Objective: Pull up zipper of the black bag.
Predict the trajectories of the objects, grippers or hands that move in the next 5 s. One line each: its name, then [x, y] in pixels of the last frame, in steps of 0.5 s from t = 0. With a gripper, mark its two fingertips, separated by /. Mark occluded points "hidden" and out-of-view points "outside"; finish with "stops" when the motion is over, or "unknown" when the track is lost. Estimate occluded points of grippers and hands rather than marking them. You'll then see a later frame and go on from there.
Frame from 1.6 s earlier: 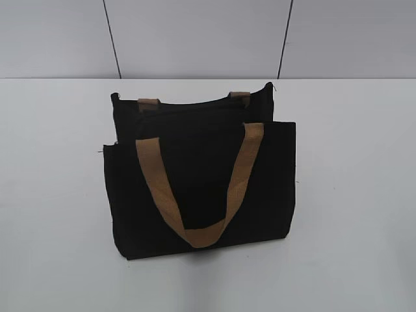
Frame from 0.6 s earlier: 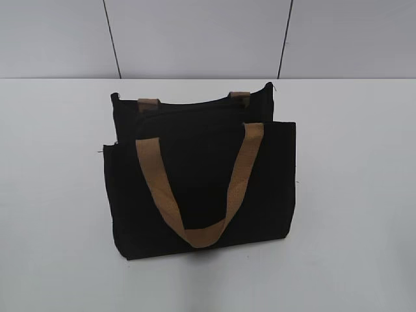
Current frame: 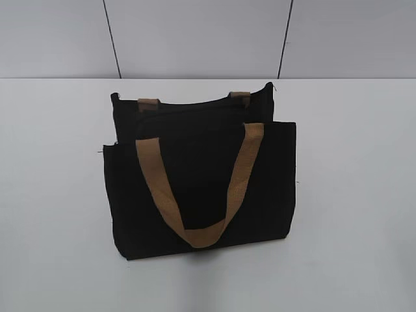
robot's left gripper: outside outside outside outside [40, 159]/[54, 178] [85, 175]/[92, 196] [111, 174]/[116, 196] [120, 169]/[125, 194] [131, 175]/[136, 201] [133, 183]/[135, 191] [128, 184]/[129, 188]

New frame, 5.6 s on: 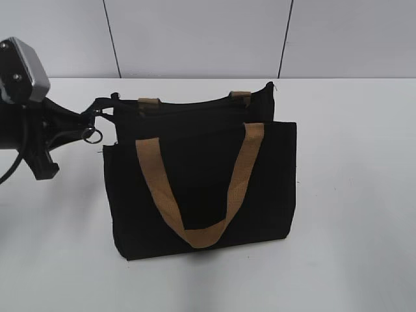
silver zipper pull with ring: [92, 128] [93, 120] [94, 112] hidden hidden hidden hidden hidden hidden hidden [168, 106]
robot's left gripper: [93, 128]/[95, 133] [65, 76]/[68, 81] [59, 72]/[62, 77] [59, 72]/[62, 77] [58, 72]/[61, 77] [54, 68]/[57, 73] [55, 64]/[58, 69] [55, 64]/[59, 69] [55, 64]/[58, 69] [57, 96]/[60, 100] [54, 118]/[57, 122]
robot's right gripper: outside outside [337, 85]/[354, 76] [124, 161]/[151, 145] [41, 129]/[74, 119] [74, 129]/[104, 122] [71, 122]/[108, 117] [71, 117]/[99, 117] [86, 118]/[86, 118] [104, 127]/[104, 127] [161, 115]/[161, 115]

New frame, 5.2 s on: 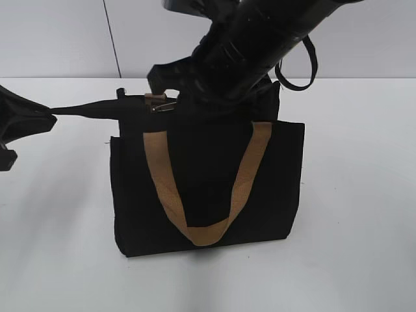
silver zipper pull with ring: [168, 106] [215, 97] [270, 101] [253, 112] stops
robot's left gripper: [53, 118]/[56, 122] [49, 126]/[51, 130] [50, 128]/[52, 132] [54, 134]/[57, 138] [39, 131]/[60, 141] outside outside outside outside outside outside
robot's right gripper: [177, 122]/[177, 122] [224, 109]/[224, 109] [293, 113]/[293, 113] [296, 114]/[314, 106] [316, 86]/[344, 71] [390, 37]/outside outside outside outside outside outside

